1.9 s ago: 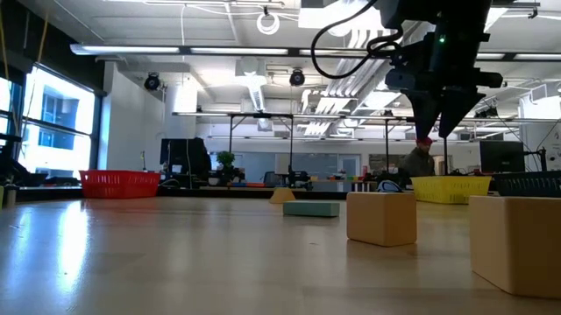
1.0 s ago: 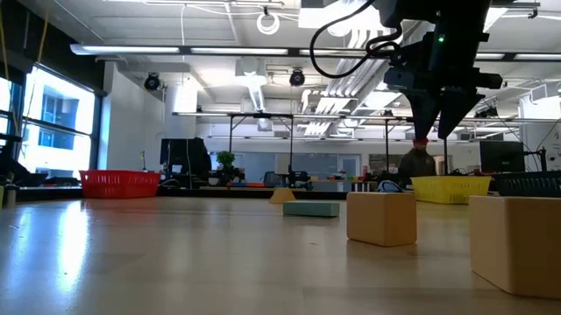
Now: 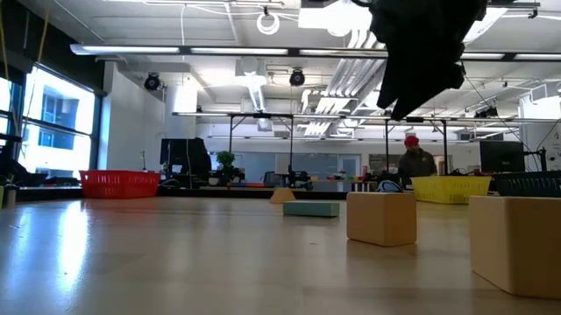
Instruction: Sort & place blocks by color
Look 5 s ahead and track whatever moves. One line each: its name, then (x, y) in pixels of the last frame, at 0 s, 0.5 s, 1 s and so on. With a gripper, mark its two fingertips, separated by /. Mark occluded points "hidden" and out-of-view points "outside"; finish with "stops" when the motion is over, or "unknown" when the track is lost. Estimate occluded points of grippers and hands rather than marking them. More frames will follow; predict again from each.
yellow block: hidden (83, 48) (201, 1) hidden hidden hidden hidden (304, 38) (324, 80) (351, 124) (379, 147)
robot's left gripper: outside (146, 51)/(142, 27) outside outside outside outside outside (294, 35)/(297, 12) (272, 80)/(278, 67) (252, 97)/(256, 89) (250, 92)/(252, 82)
robot's right gripper: (380, 109)/(393, 119) (379, 69)/(383, 84) (360, 19)/(357, 26) outside outside outside outside (292, 22)/(297, 19) (314, 81)/(320, 78) (338, 126)/(346, 124) (374, 154)/(381, 152)

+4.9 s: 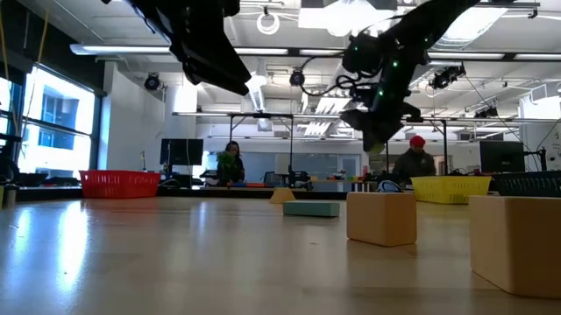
yellow block: (374, 146) (399, 153) (423, 160) hidden hidden hidden hidden hidden hidden hidden hidden
robot's right gripper: (366, 151)/(373, 149) (400, 161)/(407, 159) (424, 166)/(432, 164) (429, 168)/(441, 164) (436, 158)/(448, 153) (444, 134)/(455, 132) (465, 115)/(471, 118) (551, 88)/(546, 100) outside outside outside

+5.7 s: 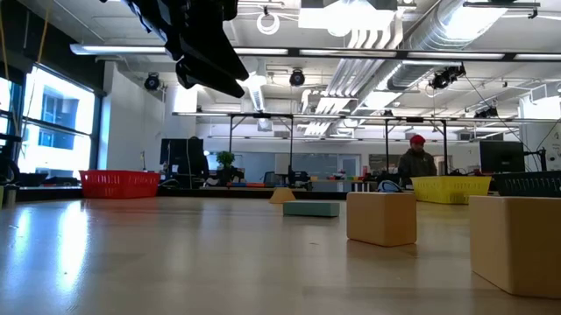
green block: hidden hidden hidden hidden (545, 121) (558, 127) (545, 128) (545, 130) hidden hidden hidden
robot's left gripper: (246, 95)/(250, 83) (246, 95)/(250, 83) (246, 95)/(250, 83) (227, 102)/(225, 89) (240, 78)/(234, 62) (240, 77)/(234, 62) (241, 76)/(234, 62) (241, 77)/(234, 62) (240, 78)/(232, 64) stops
robot's right gripper: outside outside outside outside (539, 123)/(548, 119) (559, 132)/outside (535, 138)/(547, 128) (530, 138)/(542, 128) (540, 139)/(552, 129) (533, 141)/(548, 127) (494, 130)/(510, 120)

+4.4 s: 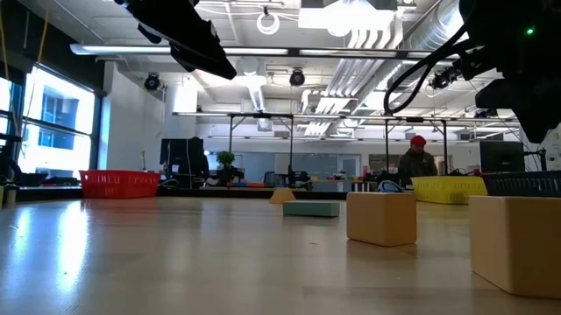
orange cube: (381, 219) (381, 219) (381, 219) (381, 219) (381, 219) (381, 219) (381, 219) (373, 217) (352, 191) (300, 79) (278, 13)
robot's left gripper: (239, 79)/(230, 67) (238, 79)/(231, 66) (224, 91)/(221, 73) (183, 86)/(178, 54) (155, 71)/(146, 28) (156, 71)/(146, 29) (157, 71)/(146, 30) (167, 71)/(157, 35) (194, 66)/(184, 49) (215, 64)/(212, 56) (246, 28)/(247, 13)
robot's right gripper: (539, 141)/(553, 128) (510, 137)/(526, 125) (410, 97)/(420, 103) (344, 0)/(337, 28) outside/(329, 27) (390, 117)/(339, 122) (405, 210)/(351, 197) (387, 215)/(357, 206) (346, 188)/(334, 184) (293, 63)/(292, 68) outside/(275, 5)

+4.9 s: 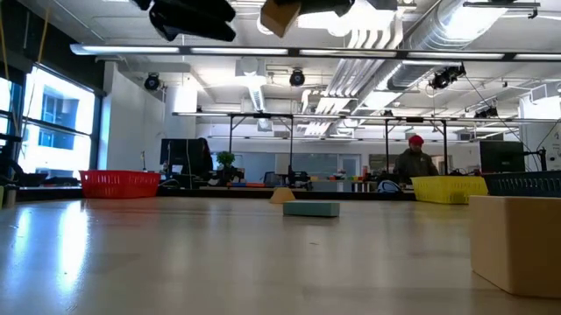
orange cube: (280, 15) (269, 5) (263, 0) (264, 0) (266, 3) (249, 54) (205, 123) (177, 139) (155, 144) (147, 140) hidden
robot's left gripper: (240, 37)/(241, 23) (253, 13)/outside (262, 11)/outside (263, 9)/outside (270, 15)/(271, 7) (243, 71)/(246, 72) (196, 124)/(201, 128) (167, 137)/(174, 141) (146, 142)/(154, 146) (140, 139)/(148, 143) (139, 138)/(151, 144)
robot's right gripper: (277, 3)/(277, 12) outside outside outside outside (272, 11)/(277, 22) (283, 54)/(289, 62) (279, 80)/(285, 85) (279, 83)/(285, 88) (282, 86)/(288, 91) (285, 89)/(291, 94)

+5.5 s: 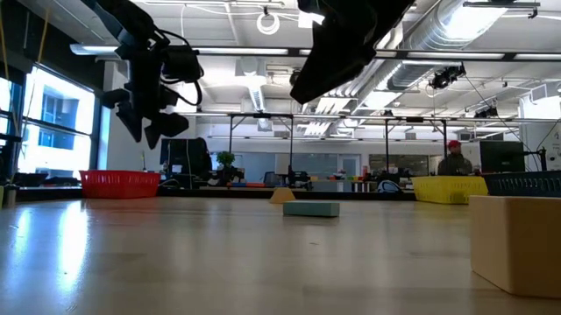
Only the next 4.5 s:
flat teal block: (311, 209) (311, 209) (311, 209) (311, 209) (311, 209) (313, 208) (315, 205) (317, 202) (316, 209) (339, 206)
robot's left gripper: (140, 139)/(152, 145) (146, 142)/(157, 148) (167, 150)/(176, 153) (174, 151)/(179, 152) (141, 160)/(143, 160) (133, 157)/(131, 154) (136, 153)/(134, 148) stops
robot's right gripper: (294, 97)/(299, 101) (292, 95)/(300, 102) (293, 94)/(301, 102) (293, 90)/(303, 101) (291, 114)/(301, 122) (289, 133)/(302, 135) (294, 181)/(306, 176) (299, 210)/(312, 203) (301, 215)/(310, 211) (322, 209)/(328, 206)

